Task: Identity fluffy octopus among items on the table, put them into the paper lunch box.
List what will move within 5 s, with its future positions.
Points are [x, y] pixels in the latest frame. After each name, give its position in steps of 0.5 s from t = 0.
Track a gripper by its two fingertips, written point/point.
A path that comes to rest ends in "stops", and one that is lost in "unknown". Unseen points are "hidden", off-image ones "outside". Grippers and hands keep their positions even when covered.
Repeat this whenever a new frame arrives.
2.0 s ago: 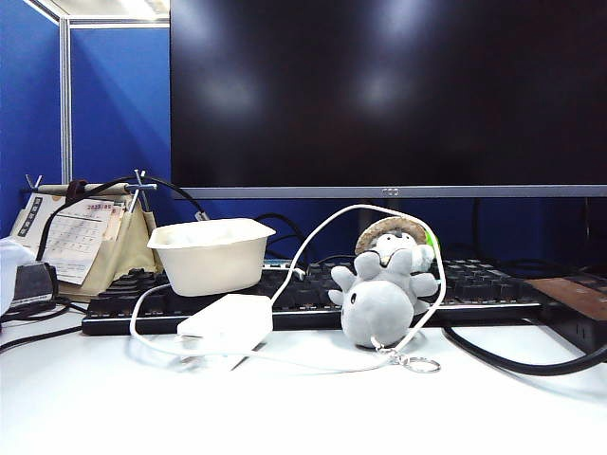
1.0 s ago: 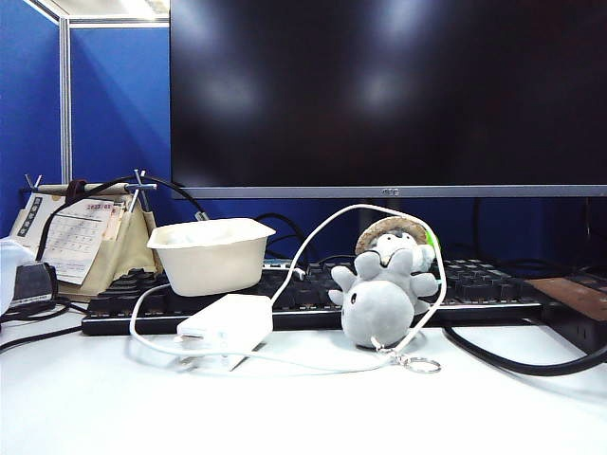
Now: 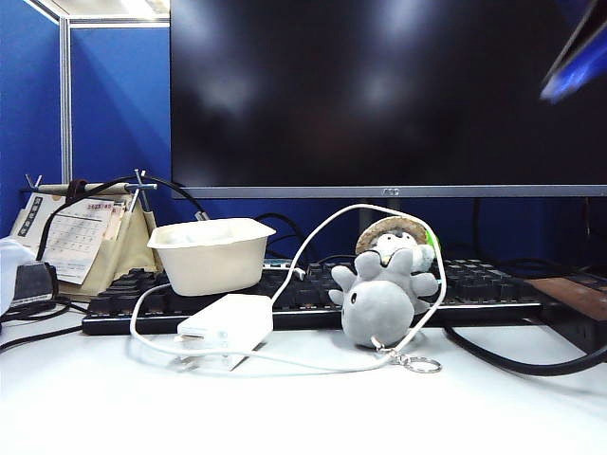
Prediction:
gray plush octopus keychain: [382, 300] [382, 300] [382, 300] [382, 300] [381, 300] [377, 300] [366, 303] [358, 302] [350, 295] [368, 297] [364, 177]
robot's left gripper: outside outside [47, 4]/outside [24, 34]/[27, 30] [26, 22]/[29, 17] stops
robot's right gripper: [554, 85]/[555, 87] [441, 140]/[442, 141] [364, 146]/[394, 185] [378, 227]/[413, 251] [384, 233]/[420, 255] [390, 248]/[428, 270] [380, 286]/[418, 309] [387, 287]/[400, 294] [377, 275]/[379, 276] [393, 273]/[395, 274] [414, 162]/[416, 164]

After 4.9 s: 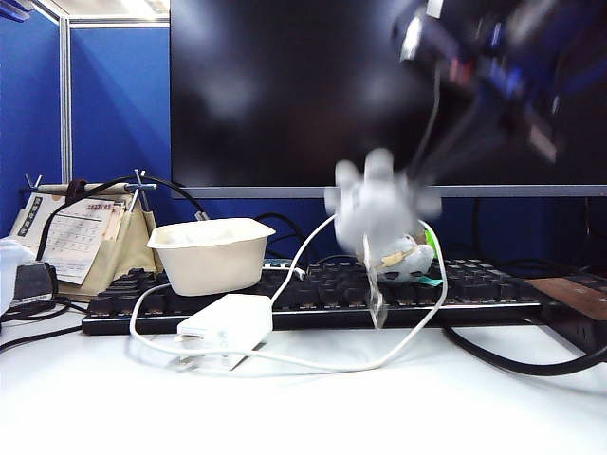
gray plush octopus keychain: [378, 203] [309, 80] [245, 120] [198, 137] [199, 147] [204, 187] [204, 213] [207, 232] [210, 245] stops
robot's left gripper: [27, 19]/[30, 13] [27, 19]/[30, 13] [27, 19]/[30, 13] [27, 19]/[30, 14] [20, 24]/[23, 19] [20, 24]/[23, 19] [20, 24]/[23, 18] [22, 23]/[25, 18] [29, 18]/[31, 13] [41, 9]/[43, 5] [40, 9]/[42, 5]
robot's right gripper: [411, 183]/[413, 185] [347, 46]/[348, 48] [274, 100]/[275, 102] [228, 113]/[230, 114] [228, 91]/[230, 92] [227, 168]/[229, 169] [233, 196]/[235, 197] [214, 199]/[241, 210] [216, 199]/[244, 210] [215, 188]/[243, 200] [231, 76]/[259, 94]

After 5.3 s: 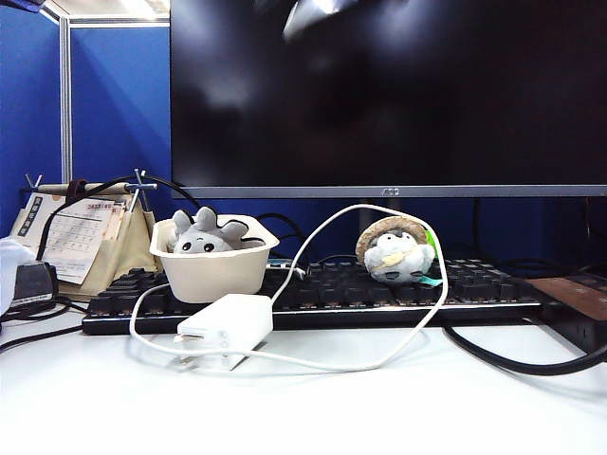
robot's left gripper: [42, 8]/[44, 3] [42, 6]/[44, 2] outside outside outside outside outside outside outside outside outside
robot's right gripper: outside/[295, 10] outside outside stops

